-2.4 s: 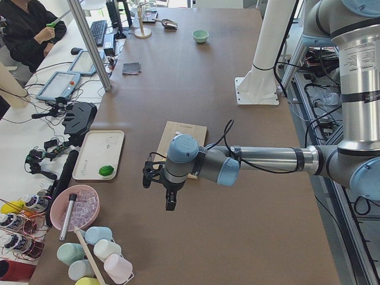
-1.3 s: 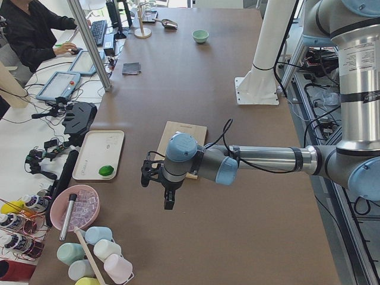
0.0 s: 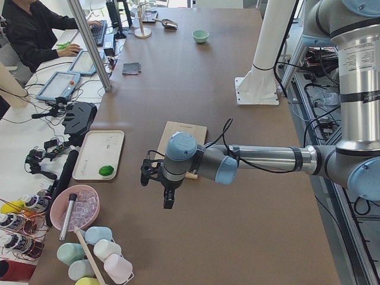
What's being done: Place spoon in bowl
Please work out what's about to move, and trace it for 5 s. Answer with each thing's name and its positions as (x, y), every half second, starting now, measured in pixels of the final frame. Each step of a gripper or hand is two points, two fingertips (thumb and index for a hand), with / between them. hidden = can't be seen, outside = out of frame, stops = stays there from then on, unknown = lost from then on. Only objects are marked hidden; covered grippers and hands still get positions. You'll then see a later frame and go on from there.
hand on the left: (75, 46)/(81, 49) (65, 44)/(70, 46) (63, 43)/(68, 46) (63, 41)/(69, 45) (65, 37)/(70, 41) (64, 36)/(70, 40) stops
hand on the right: (95, 24)/(102, 23) (67, 31)/(72, 33) (55, 34)/(59, 37) (49, 36)/(54, 39) outside outside outside outside outside outside outside
robot's left gripper: (166, 205)/(168, 184) (166, 205)/(168, 184) (162, 200)/(165, 179) (153, 181)/(159, 163) (149, 164)/(156, 148) (147, 159)/(155, 143) (147, 158)/(155, 142) stops
robot's right gripper: (194, 5)/outside (194, 5)/outside (193, 4)/outside (192, 4)/outside (193, 9)/(192, 5) (194, 19)/(192, 16) (194, 27)/(192, 24) (196, 32)/(194, 28) (198, 35)/(196, 32) (198, 35)/(197, 35) (194, 34)/(194, 34)

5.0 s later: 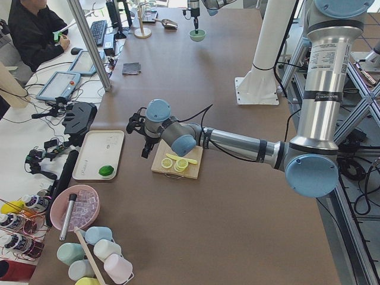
green bowl: (197, 36) (189, 50) (181, 64) (180, 74) (181, 83) (181, 87) stops
robot's left gripper: (146, 155)/(154, 139) (146, 147)/(154, 132) (147, 143)/(156, 129) (150, 141)/(159, 127) (152, 138)/(162, 125) (160, 133)/(169, 122) (171, 138)/(180, 127) (177, 140)/(184, 131) (180, 139)/(185, 133) (184, 135)/(184, 134) (182, 113)/(183, 112)
robot's right gripper: (193, 34)/(193, 34) (183, 42)/(183, 42) (179, 60)/(179, 60) (180, 75)/(181, 75) (181, 81)/(181, 80) (178, 78)/(179, 75) (173, 63)/(173, 58) (170, 56)/(171, 52) (169, 55)/(170, 51) (170, 55)/(170, 50) (171, 48)/(172, 44)

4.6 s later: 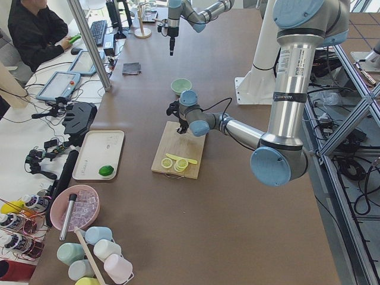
robot's left gripper: (184, 133)/(184, 132) (181, 106)/(181, 105) (173, 83)/(174, 82) (173, 82)/(173, 81) (175, 84)/(175, 82) (168, 88)/(173, 77) (155, 102)/(164, 92) (135, 139)/(147, 126) (135, 195)/(144, 176) (148, 210)/(153, 188) (151, 206)/(155, 184)
robot's right gripper: (170, 54)/(170, 50) (172, 46)/(173, 43) (172, 37)/(173, 34) (172, 35)/(174, 31) (173, 35)/(175, 31) (174, 33)/(175, 29) (178, 22)/(179, 18) (188, 7)/(188, 2) (196, 2)/outside stops

